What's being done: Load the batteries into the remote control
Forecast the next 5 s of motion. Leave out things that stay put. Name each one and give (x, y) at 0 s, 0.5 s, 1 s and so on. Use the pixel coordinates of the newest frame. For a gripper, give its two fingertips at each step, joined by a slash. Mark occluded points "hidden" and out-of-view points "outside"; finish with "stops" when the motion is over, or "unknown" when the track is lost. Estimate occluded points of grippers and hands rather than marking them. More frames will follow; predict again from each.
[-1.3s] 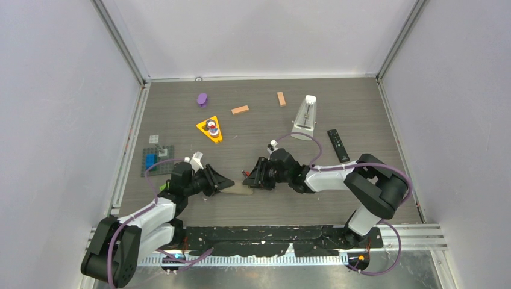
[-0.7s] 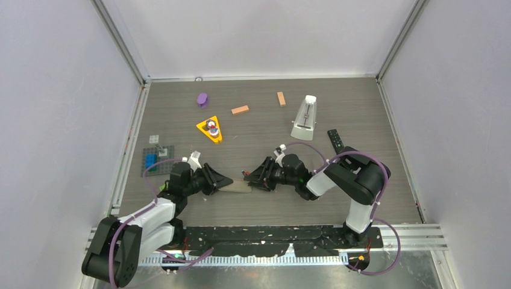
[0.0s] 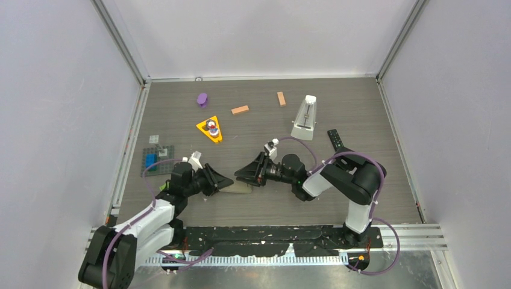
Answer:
robot's right gripper: (235, 173)/(236, 177) (241, 179)/(248, 184) (241, 180)/(249, 184) (239, 179)/(246, 183) (239, 178)/(245, 182) (243, 181)/(250, 185) (243, 180)/(248, 182) stops

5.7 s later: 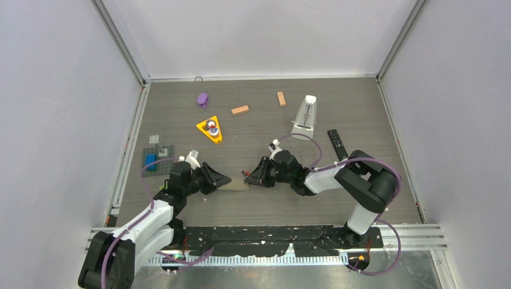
robot's right gripper: (245, 180)/(248, 181) (244, 180)/(248, 182) (243, 180)/(246, 181) (240, 179)/(246, 181) (239, 176)/(245, 180) (236, 175)/(240, 179) (240, 177)/(246, 180) (240, 179)/(246, 180) (239, 175)/(243, 179) (239, 174)/(242, 178) (239, 171)/(243, 175)

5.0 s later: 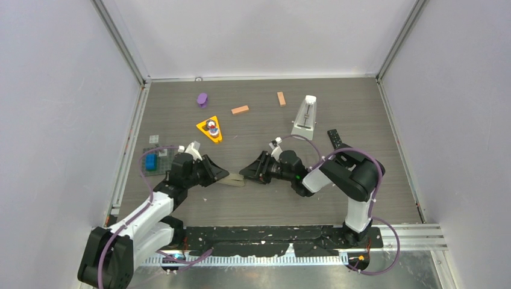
beige remote control: (227, 179) (227, 180) (224, 184) (228, 186) (236, 188) (237, 190) (235, 181) (232, 171) (225, 169) (207, 168) (206, 171)
beige battery cover: (237, 178) (242, 174) (251, 183) hidden hidden hidden hidden hidden hidden (252, 183) (254, 185)
robot's left gripper: (224, 176)/(227, 174) (223, 176)/(227, 174) (221, 178)/(225, 177) (229, 181)/(232, 181) (239, 186)/(241, 188) (241, 187)/(241, 190) (236, 174)/(239, 178) (232, 164)/(233, 164) (221, 159)/(224, 158) (202, 161)/(206, 160) (201, 163)/(205, 161)
robot's right gripper: (239, 172)/(243, 176) (244, 150)/(248, 154) (249, 152)/(258, 152) (241, 192)/(246, 181) (249, 199)/(251, 184) (247, 207)/(247, 201) (236, 198)/(237, 195) (228, 185)/(229, 184) (234, 177)/(240, 175) (237, 176)/(240, 175) (248, 180)/(251, 179)

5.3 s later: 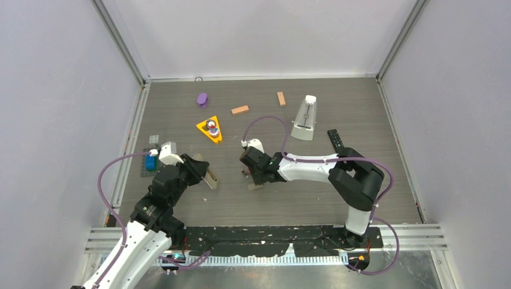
beige remote control: (206, 172) (206, 172) (207, 172) (207, 172) (209, 171) (219, 170) (224, 171) (227, 172) stops
red and orange battery: (250, 173) (251, 173) hidden hidden hidden (237, 152) (236, 157) (234, 163) (232, 168) (232, 170) (232, 172)
robot's left gripper: (202, 164)/(207, 162) (203, 164)/(207, 162) (203, 164)/(207, 163) (203, 165)/(207, 163) (203, 165)/(207, 163) (216, 162)/(220, 162) (226, 163)/(227, 162) stops
robot's right gripper: (257, 178)/(260, 177) (253, 171)/(262, 165) (251, 174)/(258, 168) (250, 174)/(255, 169) (251, 169)/(252, 168) (243, 152)/(244, 151) (228, 164)/(230, 163) (231, 166)/(233, 164) (231, 168)/(233, 167) (232, 171)/(233, 170) (231, 173)/(233, 172)

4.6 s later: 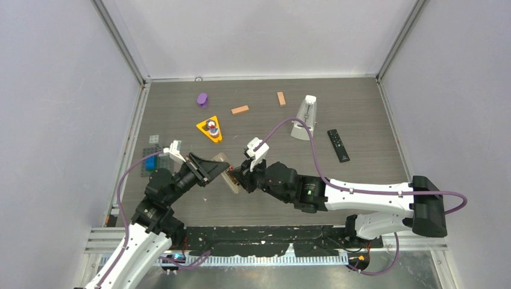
red and orange battery: (232, 171) (232, 173) (232, 175) (232, 174) (232, 175) (232, 176) (231, 179) (231, 181) stops
robot's right gripper: (232, 172)/(233, 171) (231, 173)/(233, 172) (231, 177)/(233, 175) (232, 175)/(233, 174) (231, 172)/(233, 171) (232, 177)/(234, 175) (232, 178)/(233, 177) (230, 181)/(234, 177) (231, 181)/(242, 171) (233, 170)/(246, 166) (230, 176)/(238, 180)

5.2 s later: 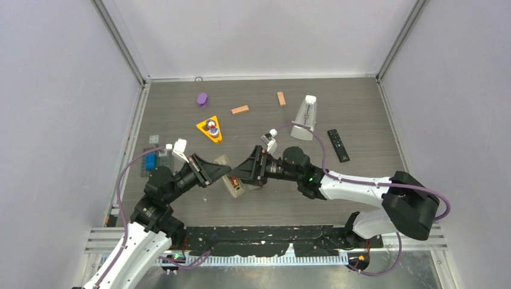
robot's right gripper: (229, 174)/(236, 179) (229, 171)/(232, 178) (230, 172)/(231, 177) (229, 174)/(231, 178) (229, 175)/(231, 177) (233, 176)/(242, 170) (234, 185)/(245, 175) (234, 183)/(240, 178) (232, 183)/(245, 173) (232, 190)/(245, 175) (228, 194)/(232, 185)

